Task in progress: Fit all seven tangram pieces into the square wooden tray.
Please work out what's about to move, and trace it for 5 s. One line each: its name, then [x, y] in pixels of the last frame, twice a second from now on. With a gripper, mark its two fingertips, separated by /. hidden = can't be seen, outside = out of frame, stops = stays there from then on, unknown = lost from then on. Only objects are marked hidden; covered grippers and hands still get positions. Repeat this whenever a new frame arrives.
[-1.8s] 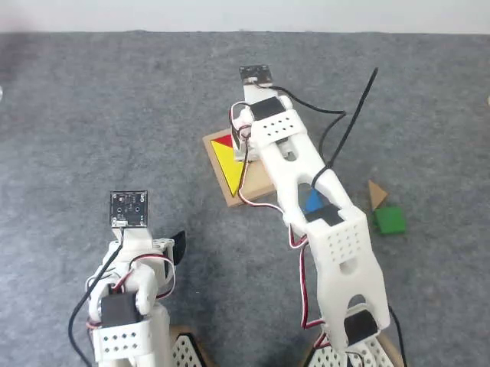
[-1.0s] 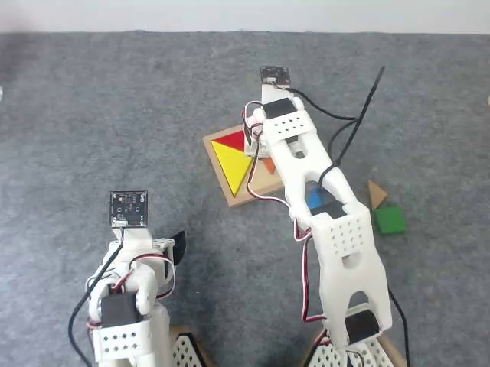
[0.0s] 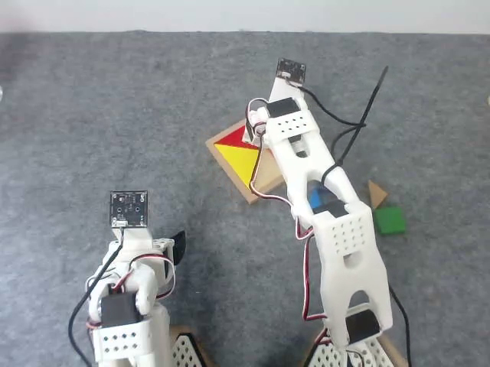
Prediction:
square wooden tray: [260, 151] [260, 151] [260, 151] [260, 151] [260, 151] [256, 151] [247, 158] [247, 158] [249, 157] stops
large yellow triangle: [240, 162] [241, 162] [242, 162] [242, 162] [242, 162] [238, 161] [226, 163] [226, 163] [228, 163] stops
orange parallelogram: hidden hidden [277, 149] [277, 150] [281, 152] [282, 154] [269, 163] hidden hidden [273, 158] [264, 157]
right gripper: [264, 144]/[281, 148] [262, 142]/[280, 144] [263, 141]/[280, 141] [267, 141]/[285, 142] [271, 142]/[289, 145] [273, 144]/[291, 147] [255, 152]/[273, 154] [245, 166]/[263, 167] [254, 160]/[271, 163] [263, 153]/[279, 159] [259, 152]/[274, 152]

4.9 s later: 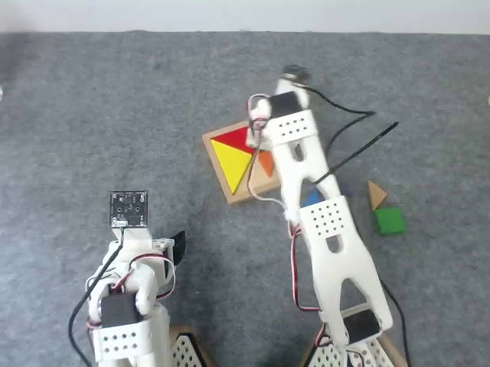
orange parallelogram: [266, 158] [255, 155] [257, 152] [264, 150] [266, 144] [269, 139] hidden hidden [273, 143] [268, 146] [262, 151]
right gripper: [260, 151]/[276, 154] [255, 157]/[264, 147] [262, 157]/[261, 143] [271, 154]/[263, 140] [271, 151]/[269, 136] [273, 146]/[282, 132] [273, 141]/[288, 133] [269, 138]/[286, 134] [265, 135]/[283, 135] [260, 139]/[278, 139] [254, 146]/[271, 143]

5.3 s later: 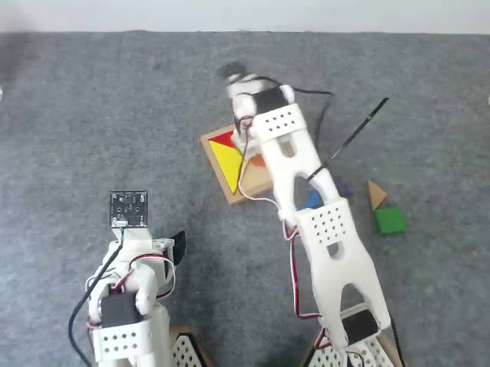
orange parallelogram: [256, 155] [250, 143] [260, 150] [268, 157] stops
right gripper: [250, 154]/[264, 145] [257, 149]/[252, 134] [267, 152]/[256, 139] [275, 154]/[261, 143] [276, 154]/[261, 142] [268, 157]/[268, 140] [271, 150]/[283, 135] [286, 130]/[301, 120] [295, 156]/[311, 148] [294, 197]/[309, 189] [297, 187]/[307, 181]

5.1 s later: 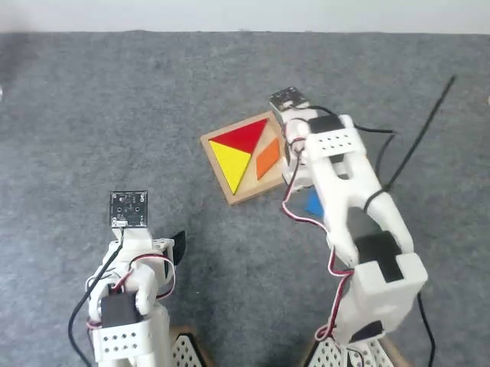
square wooden tray: [252, 157] [252, 157] [252, 157] [252, 160] [255, 172] [257, 184] stops
large yellow triangle: [231, 163] [231, 163] [231, 163] [231, 165] [232, 176] [234, 187] stops
large red triangle: [243, 138] [243, 138] [244, 138] [245, 140] [248, 151] [251, 162] stops
orange parallelogram: [268, 159] [268, 159] [268, 160] [267, 164] [266, 176] [265, 188] [265, 187] [273, 178] stops
right gripper: [298, 182]/[307, 177] [288, 174]/[296, 169] [288, 174]/[295, 170] [288, 176]/[294, 172] [282, 185]/[289, 181] [277, 194]/[283, 190] [270, 197]/[276, 193] [273, 182]/[279, 179] [266, 181]/[273, 178] [260, 184]/[266, 181] [264, 181]/[270, 178]

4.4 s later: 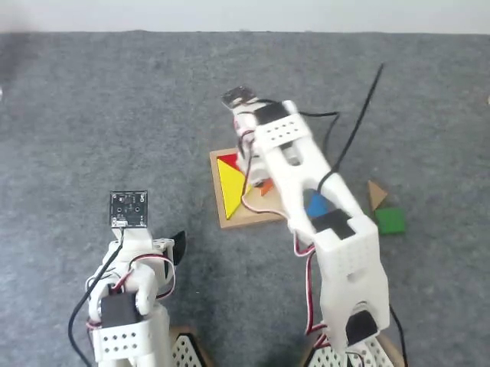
right gripper: [259, 184]/[265, 181] [263, 181]/[269, 178] [267, 178]/[273, 175] [273, 173]/[279, 170] [274, 170]/[280, 167] [279, 159]/[285, 157] [286, 157]/[292, 155] [274, 158]/[280, 155] [296, 170]/[302, 167] [339, 226]/[346, 224] [337, 226]/[345, 224]

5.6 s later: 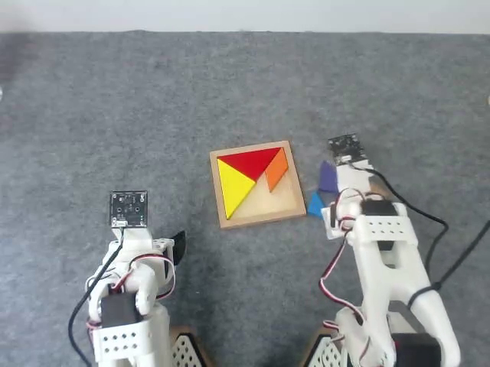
right gripper: [341, 227]/[354, 225] [350, 216]/[366, 213] [358, 205]/[378, 201] [363, 198]/[386, 193] [362, 197]/[386, 192] [361, 195]/[385, 189] [357, 190]/[381, 183] [347, 190]/[371, 180] [353, 188]/[377, 178] [358, 185]/[383, 176] [361, 183]/[385, 175]

